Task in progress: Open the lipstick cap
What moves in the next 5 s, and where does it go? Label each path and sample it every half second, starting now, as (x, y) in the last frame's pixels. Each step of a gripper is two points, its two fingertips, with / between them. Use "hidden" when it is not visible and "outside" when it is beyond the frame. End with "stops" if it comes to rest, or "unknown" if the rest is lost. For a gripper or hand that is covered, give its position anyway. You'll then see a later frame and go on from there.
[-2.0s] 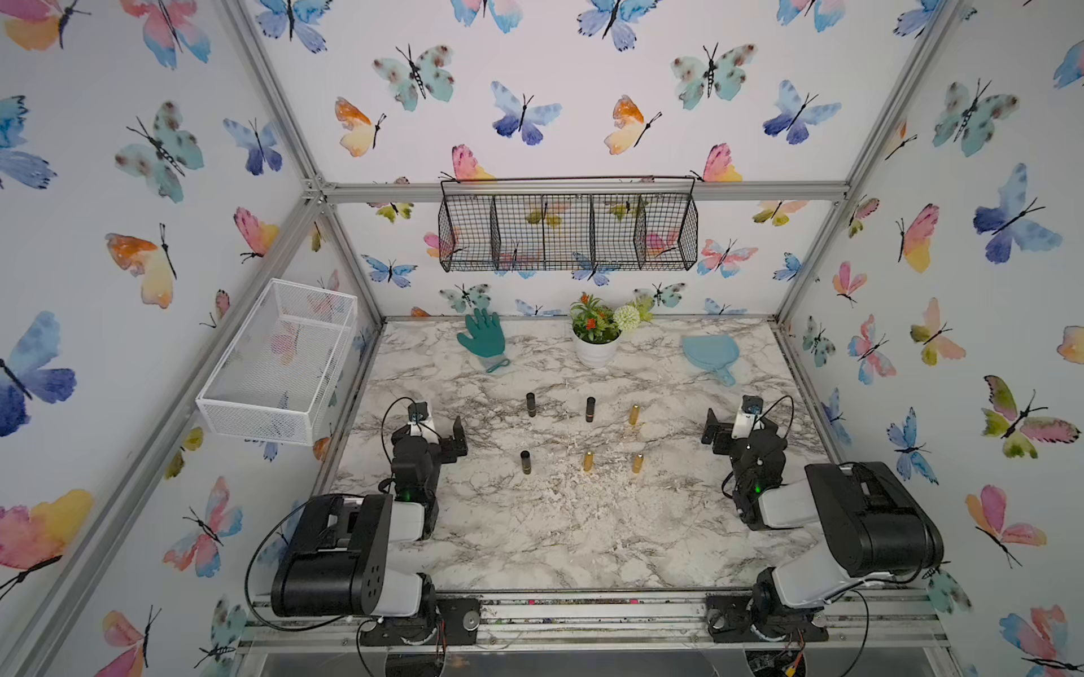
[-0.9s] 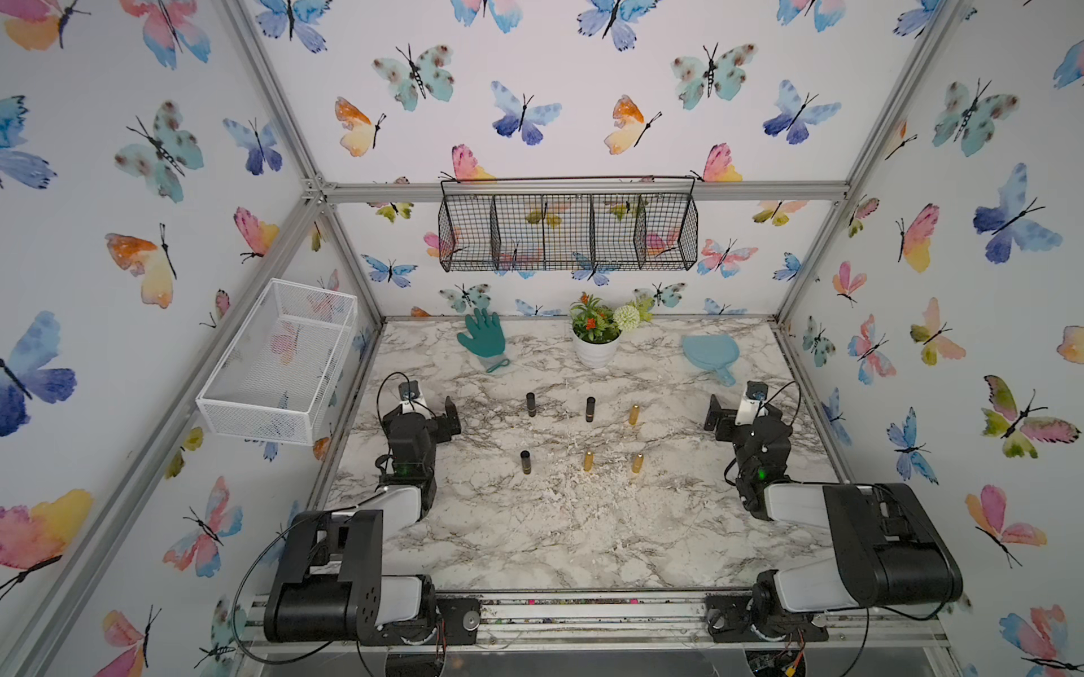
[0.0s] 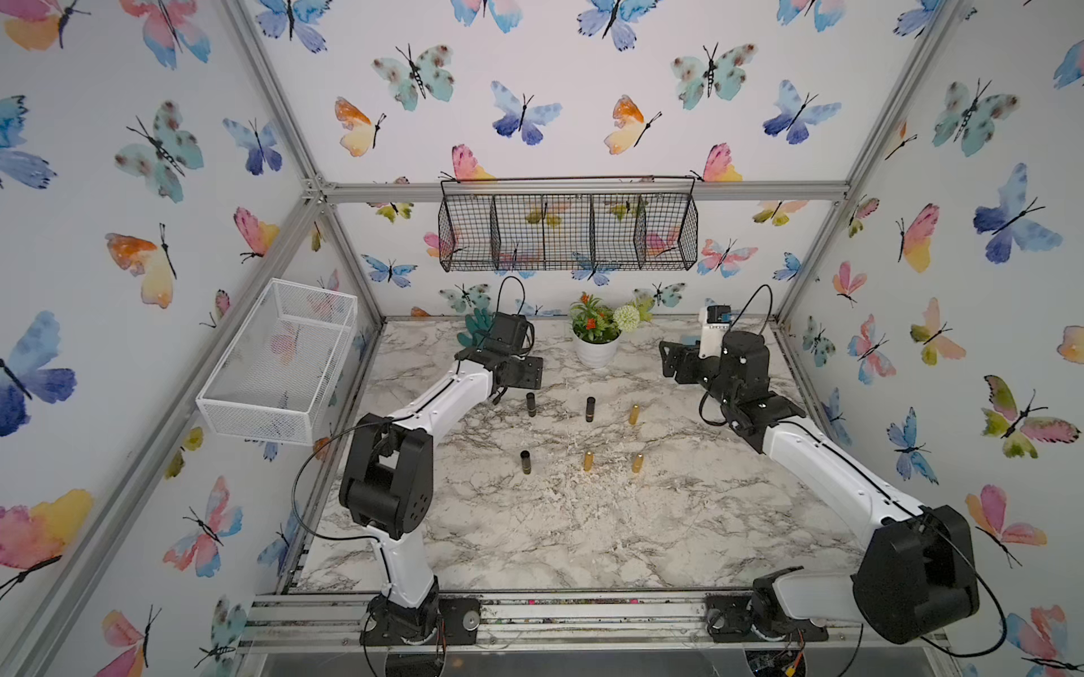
black lipstick cap: (530, 401) hidden (530, 403) (529, 407) (530, 384) (539, 378) (540, 389) (539, 386) (537, 385) (522, 384) (498, 384)
lipstick with black base: (532, 408) (532, 408) (532, 408) (529, 413) (532, 389) (543, 384) (545, 394) (544, 393) (542, 390) (551, 387) (565, 383)
robot's left gripper: (508, 370)/(537, 373) (519, 396)/(544, 399) (526, 400)/(542, 403) (529, 396)/(536, 397) (528, 370)/(536, 371) (533, 363)/(540, 362) (538, 377)/(544, 376) (539, 377)/(546, 376) (532, 374)/(538, 372) (507, 357)/(513, 355) (482, 364)/(489, 362)
robot's right gripper: (663, 344)/(696, 345) (656, 358)/(688, 358) (654, 365)/(684, 364) (650, 370)/(676, 369) (611, 373)/(632, 362) (560, 407)/(575, 383) (545, 403)/(552, 389) (543, 403)/(545, 397) (544, 400)/(547, 393) (561, 406)/(565, 399) (571, 401)/(575, 394)

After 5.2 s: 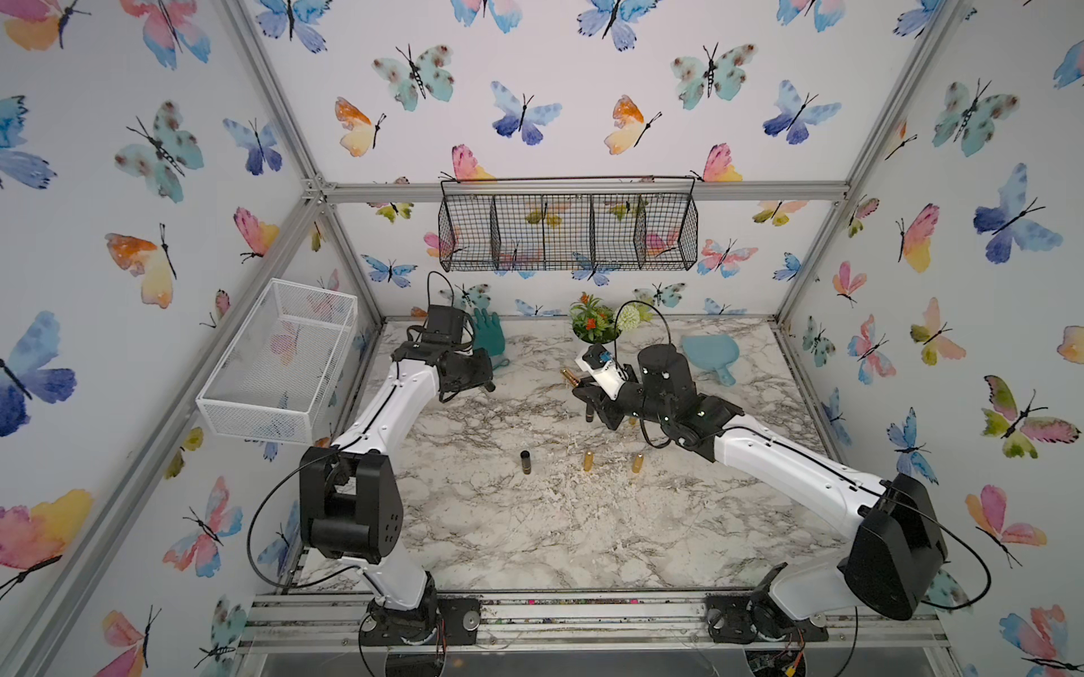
black lipstick cap: (488, 384) (500, 408) stops
lipstick with black base: (571, 381) (572, 383) (573, 383) (574, 383) (573, 385) (564, 394) (556, 395) (552, 396) (552, 396) hidden hidden
robot's left gripper: (483, 376)/(490, 374) (495, 399)/(502, 398) (492, 409)/(499, 408) (487, 411)/(509, 409) (499, 364)/(524, 360) (526, 379)/(547, 375) (534, 388)/(554, 385) (541, 387)/(549, 386) (544, 386)/(548, 385) (523, 375)/(528, 375) (527, 392)/(532, 393)
robot's right gripper: (573, 393)/(578, 386) (576, 394)/(581, 388) (577, 395)/(582, 388) (577, 395)/(582, 388) (577, 397)/(582, 391) (565, 408)/(569, 402) (551, 404)/(555, 398) (549, 406)/(553, 400) (546, 411)/(558, 394) (562, 396)/(576, 378) (573, 405)/(588, 387)

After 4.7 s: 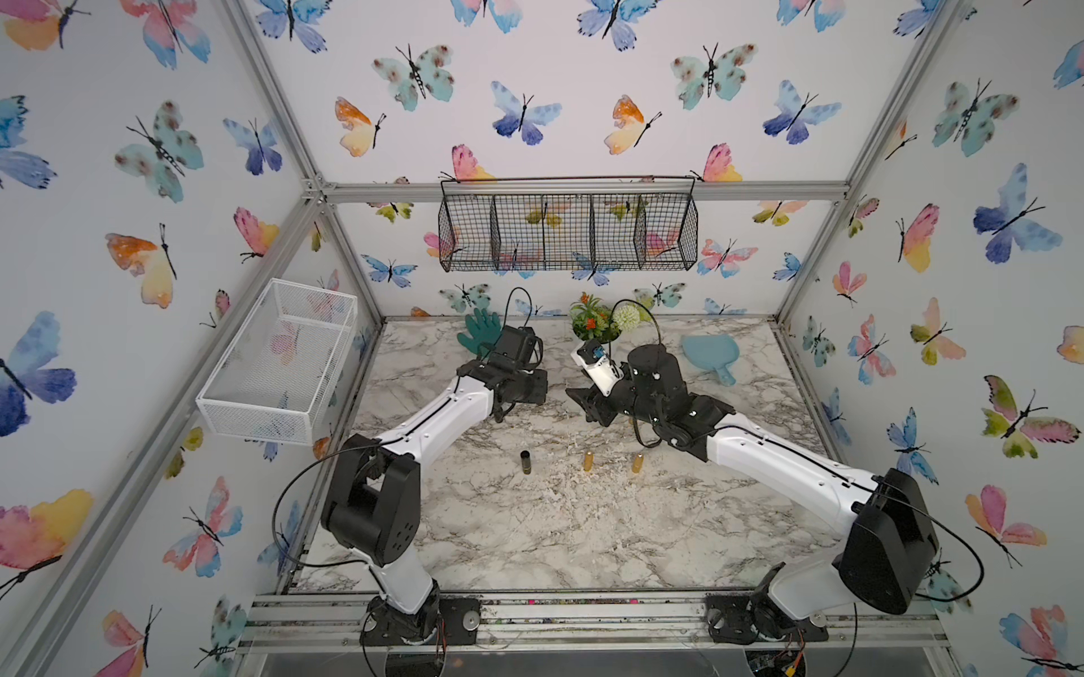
black lipstick cap: hidden hidden hidden hidden hidden hidden (591, 406) (589, 408) (561, 378) (542, 373) (540, 391)
lipstick with black base: (589, 413) (589, 413) (589, 413) (589, 413) (589, 413) (589, 413) (589, 413) (589, 413) (564, 383) (547, 378) (545, 396)
robot's left gripper: (530, 385)/(536, 386) (527, 397)/(532, 397) (523, 402)/(532, 403) (517, 399)/(538, 401) (562, 374)/(587, 378) (576, 402)/(599, 408) (583, 401)/(598, 405) (587, 404)/(595, 406) (580, 382)/(587, 383) (538, 374)/(544, 373) (537, 383)/(543, 382)
robot's right gripper: (566, 393)/(581, 375) (575, 405)/(591, 387) (577, 403)/(593, 385) (581, 400)/(599, 382) (600, 392)/(623, 375) (618, 395)/(643, 378) (619, 398)/(643, 382) (618, 399)/(642, 383) (611, 405)/(634, 388) (564, 404)/(581, 384) (544, 404)/(558, 384)

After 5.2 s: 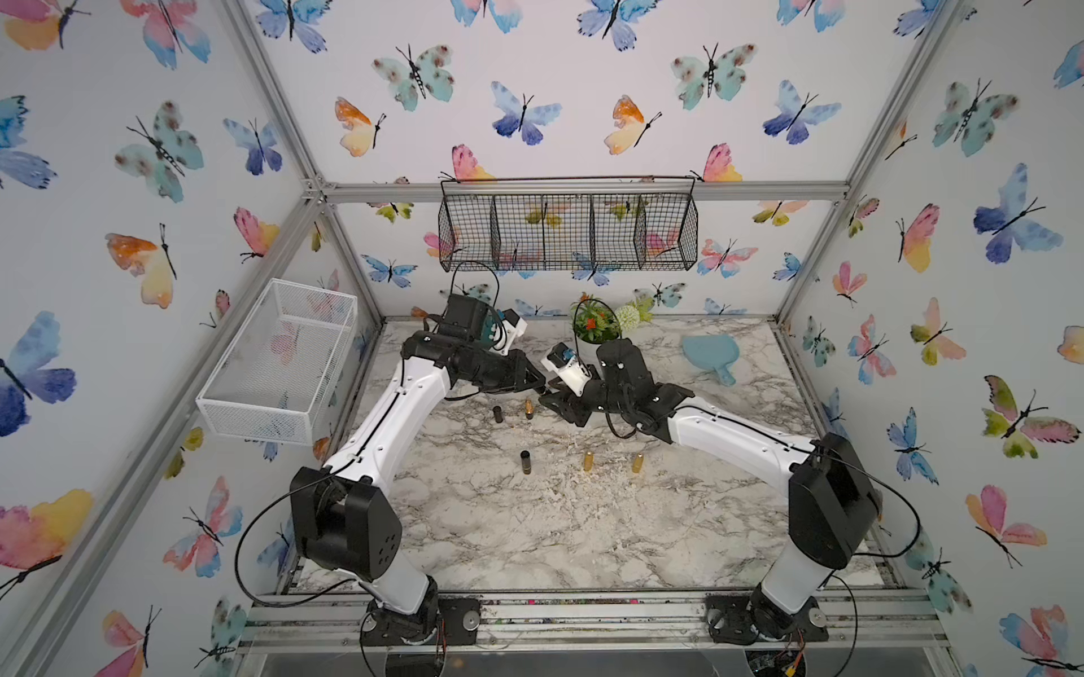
black lipstick cap: (540, 389) (542, 388) (528, 364) hidden (561, 413) stops
lipstick with black base: (545, 394) (547, 393) (578, 401) (603, 383) (608, 393) (607, 393) (601, 394) (576, 391) (567, 393) stops
robot's left gripper: (538, 382)/(544, 381) (538, 380)/(544, 379) (528, 361)/(534, 360) (567, 398)/(574, 399) (557, 411)/(566, 413) (553, 412)/(573, 415) (554, 346)/(580, 345) (550, 375)/(572, 371) (552, 379)/(570, 377) (557, 382)/(568, 381) (561, 382)/(565, 382)
robot's right gripper: (541, 400)/(550, 385) (546, 400)/(551, 393) (580, 414)/(584, 407) (606, 393)/(612, 386) (611, 405)/(617, 398) (611, 405)/(618, 398) (601, 409)/(607, 402) (578, 404)/(583, 398) (567, 404)/(572, 397) (563, 399)/(568, 393) (559, 404)/(573, 386)

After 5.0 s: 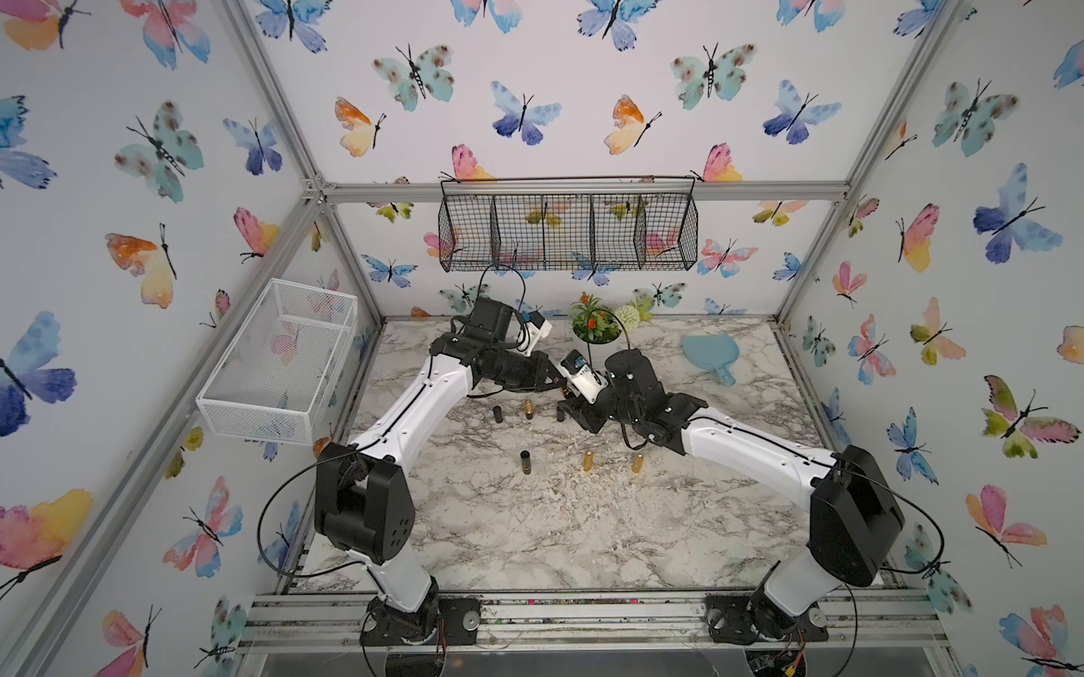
lipstick with black base: (564, 389) (572, 382) hidden (584, 410) (584, 410) (584, 410) (584, 410) hidden hidden (584, 410) (584, 410)
gold lipstick cap: hidden hidden hidden hidden hidden (633, 411) (633, 411) hidden hidden (603, 366) (562, 378)
lipstick with gold base: hidden (633, 418) (633, 418) hidden hidden (633, 418) (633, 418) (633, 419) (625, 403) (609, 373) (569, 382)
robot's left gripper: (561, 382)/(565, 382) (558, 366)/(563, 367) (583, 391)/(588, 393) (584, 399)/(589, 401) (578, 399)/(596, 406) (605, 373)/(630, 382) (627, 397)/(651, 409) (624, 404)/(641, 412) (631, 407)/(635, 409) (604, 365)/(610, 366) (555, 368)/(559, 368)
robot's right gripper: (559, 405)/(573, 388) (574, 396)/(593, 376) (612, 392)/(635, 373) (615, 400)/(637, 380) (616, 400)/(638, 381) (640, 372)/(667, 353) (647, 376)/(676, 358) (647, 382)/(675, 364) (646, 385)/(673, 367) (627, 383)/(652, 365) (575, 381)/(594, 359)

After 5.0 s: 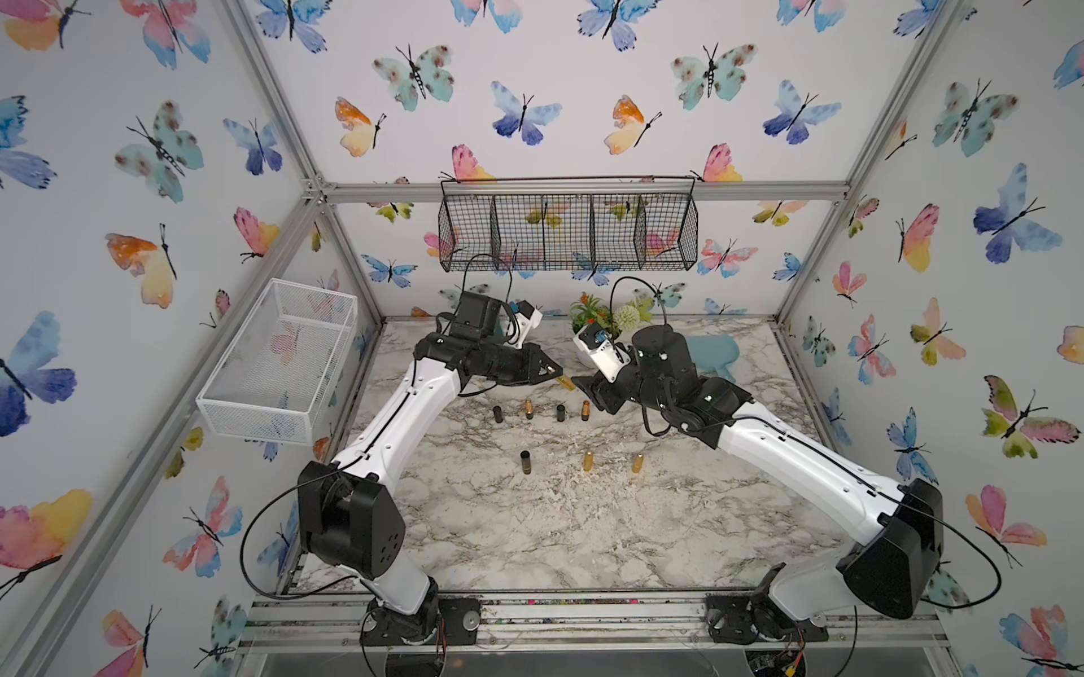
gold lipstick cap: (559, 379) (561, 377) (561, 377) (539, 364) (589, 364) hidden hidden hidden hidden (615, 413) hidden
lipstick with gold base: (566, 383) (567, 381) (566, 381) (590, 394) (628, 376) (661, 372) (655, 377) (654, 378) (647, 381) (617, 386) (588, 388)
robot's left gripper: (554, 371)/(559, 370) (554, 371)/(559, 370) (554, 372)/(558, 371) (537, 359)/(541, 358) (586, 358)/(591, 358) (619, 398)/(625, 399) (614, 407)/(621, 409) (608, 409)/(623, 416) (615, 391)/(636, 398) (565, 342)/(585, 339) (569, 371)/(588, 369)
robot's right gripper: (572, 380)/(591, 358) (558, 393)/(572, 371) (562, 387)/(566, 381) (591, 406)/(595, 399) (629, 383)/(634, 377) (657, 382)/(664, 376) (654, 390)/(661, 384) (653, 391)/(660, 385) (653, 391)/(660, 385) (616, 396)/(622, 390) (582, 390)/(586, 385)

